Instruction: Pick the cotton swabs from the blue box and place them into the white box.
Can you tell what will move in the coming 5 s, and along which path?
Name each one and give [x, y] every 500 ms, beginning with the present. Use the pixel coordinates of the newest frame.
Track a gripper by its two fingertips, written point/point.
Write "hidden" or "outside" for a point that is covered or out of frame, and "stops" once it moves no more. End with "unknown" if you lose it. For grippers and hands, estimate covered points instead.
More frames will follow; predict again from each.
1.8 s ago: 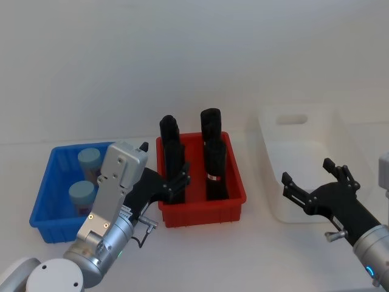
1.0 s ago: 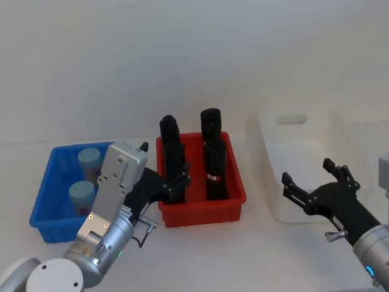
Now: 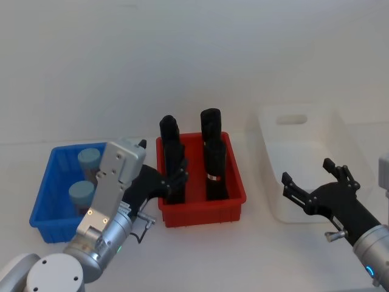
cotton swab jar with blue lid: [84, 199] hidden [84, 199] [84, 199] [84, 199] [84, 194] [87, 186] [100, 164] [121, 153] [148, 149] [170, 145]
robot's left gripper: [143, 145]/[182, 163] [113, 143]/[152, 157] [72, 158]/[109, 167] [64, 171]/[99, 180] [65, 180]/[99, 188] [72, 184]/[95, 190] [73, 168]/[96, 174] [85, 141]/[108, 150] [111, 126]/[133, 140] [144, 120]/[163, 139] [166, 118]/[184, 138]

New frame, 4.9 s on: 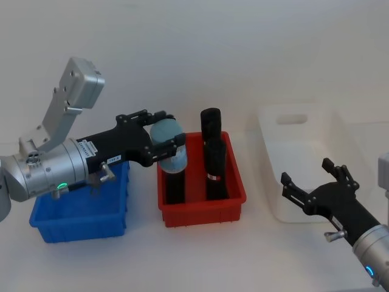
cotton swab jar with blue lid: [169, 145] [174, 146] [179, 146] [180, 146] [180, 146] [180, 146] [176, 147] [177, 146] [185, 144] [232, 130] [279, 121]
robot's left gripper: [164, 118]/[181, 138] [172, 117]/[189, 139] [174, 117]/[191, 139] [175, 117]/[192, 139] [175, 117]/[192, 139] [175, 117]/[192, 139] [175, 117]/[192, 139] [172, 113]/[195, 144] stops
robot's right gripper: [284, 177]/[323, 162] [264, 180]/[301, 160] [232, 182]/[264, 153] [206, 181]/[235, 147] [188, 178]/[214, 144] [172, 175]/[197, 141] [162, 171]/[181, 143] [159, 171]/[174, 146] [171, 165]/[188, 141] [214, 147]/[234, 128] [262, 133]/[285, 120]

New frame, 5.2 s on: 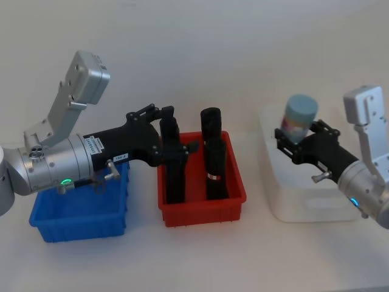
cotton swab jar with blue lid: [298, 119] [326, 130] [329, 158] [332, 186] [335, 186] stops
robot's left gripper: [171, 112]/[195, 145] [171, 112]/[195, 145] [171, 112]/[195, 145] [171, 112]/[195, 145] [171, 112]/[195, 145] [170, 114]/[195, 146] [168, 121]/[197, 150] [163, 128]/[196, 155] [157, 137]/[193, 160] [148, 145]/[187, 165] [145, 148]/[185, 166]
robot's right gripper: [279, 132]/[302, 121] [306, 141]/[329, 134] [311, 150]/[334, 144] [308, 153]/[340, 144] [312, 142]/[347, 133] [314, 139]/[349, 130] [305, 150]/[341, 140] [295, 163]/[333, 151] [286, 175]/[325, 161] stops

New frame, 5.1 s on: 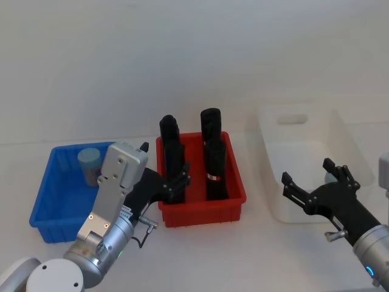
black garbage bag roll: [216, 169] [216, 169] [216, 169] [216, 169] [216, 169] [216, 169] [215, 168] [219, 157] [235, 134] [262, 117] [306, 121]
robot's right gripper: [285, 176]/[324, 162] [277, 178]/[314, 163] [258, 176]/[292, 159] [237, 168]/[268, 150] [218, 169]/[246, 149] [205, 169]/[230, 149] [204, 162]/[217, 151] [210, 147]/[221, 138] [229, 119]/[240, 112] [259, 102]/[272, 96] [302, 106]/[316, 101]

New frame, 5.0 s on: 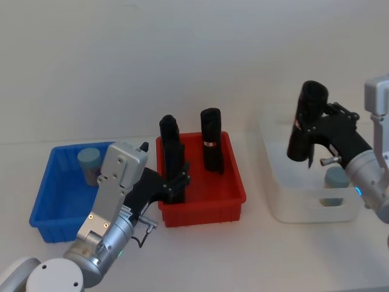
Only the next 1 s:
black garbage bag roll: [306, 121] [320, 146] [329, 192]
robot's right gripper: [302, 106]/[316, 101] [314, 123]/[332, 117] [304, 133]/[340, 122]

